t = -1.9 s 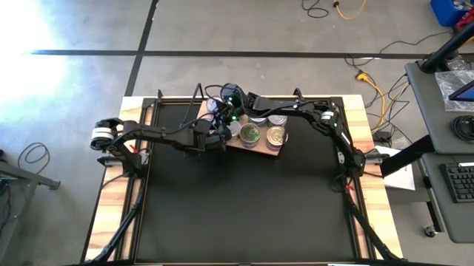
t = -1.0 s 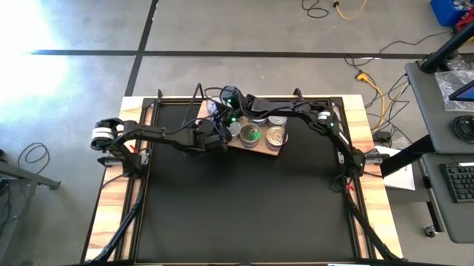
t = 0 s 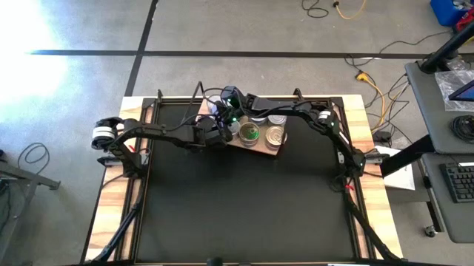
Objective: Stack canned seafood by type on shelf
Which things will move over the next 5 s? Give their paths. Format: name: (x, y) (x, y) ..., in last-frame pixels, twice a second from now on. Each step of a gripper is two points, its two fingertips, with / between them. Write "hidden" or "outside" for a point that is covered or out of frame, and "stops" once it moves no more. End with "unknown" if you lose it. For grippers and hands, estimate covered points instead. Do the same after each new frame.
left gripper: (228, 139)/(230, 123) (229, 138)/(230, 123) (229, 138)/(230, 123) (229, 138)/(230, 123) (229, 138)/(230, 123) (229, 138)/(230, 122) (227, 138)/(229, 123) (218, 143)/(220, 128) (195, 142)/(198, 129) (189, 144)/(192, 132) (189, 145)/(192, 133)

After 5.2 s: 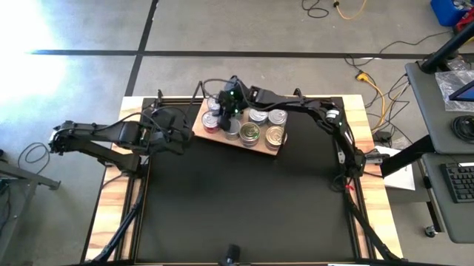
left gripper: (190, 145)/(192, 133) (187, 127)/(190, 118) (185, 103)/(188, 95) (177, 99)/(179, 92) (176, 104)/(179, 97) (186, 118)/(189, 111) (196, 134)/(199, 127) (197, 137)/(200, 130) (188, 119)/(190, 112) (181, 100)/(183, 93) (193, 110)/(196, 103)
right gripper: (212, 113)/(216, 116) (229, 100)/(232, 103) (250, 103)/(253, 106) (267, 108)/(270, 111) (280, 115)/(282, 117) (284, 116)/(286, 119) (285, 117)/(287, 120) (285, 118)/(287, 121) (288, 120)/(290, 123) (295, 123)/(296, 126) (297, 129)/(298, 132)

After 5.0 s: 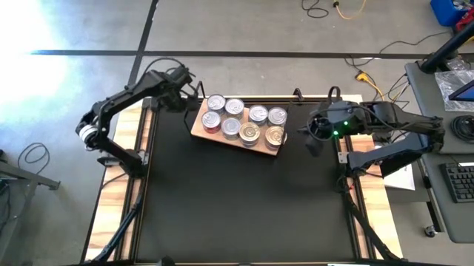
wooden shelf with black frame: (241, 125) (246, 126) stops
red can with silver lid: (211, 122) (216, 125) (222, 129) stops
can with plain gray lid: (231, 129) (236, 131) (243, 133) (247, 134) (247, 134) stops
left gripper: (193, 110)/(196, 103) (197, 129)/(199, 123) (199, 146)/(200, 141) (200, 158)/(200, 155) (199, 164)/(199, 161) (199, 161)/(199, 158) (199, 154)/(199, 151) (200, 148)/(200, 145) (199, 143)/(199, 140) (193, 146)/(193, 143) (186, 149)/(186, 146)
right gripper: (297, 129)/(298, 132) (298, 131)/(299, 134) (298, 126)/(300, 129) (295, 118)/(297, 121) (287, 105)/(290, 108) (287, 103)/(290, 106) (298, 108)/(300, 111) (315, 115)/(316, 118) (329, 122)/(329, 125) (327, 128)/(327, 131) (322, 134)/(322, 137)

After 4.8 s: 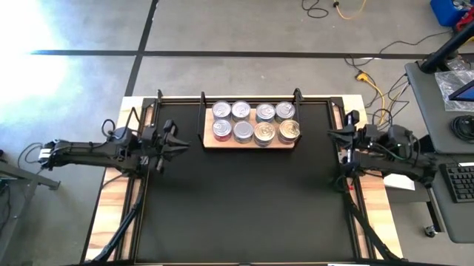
left gripper: (190, 148)/(190, 145) (180, 151)/(180, 148) (172, 155)/(172, 152) (178, 162)/(178, 159) (181, 165)/(181, 162) (183, 168)/(183, 165) (184, 171)/(184, 168) stops
right gripper: (327, 132)/(327, 134) (315, 139)/(315, 142) (312, 145)/(312, 148) (306, 151)/(306, 154) (305, 151)/(305, 154) stops

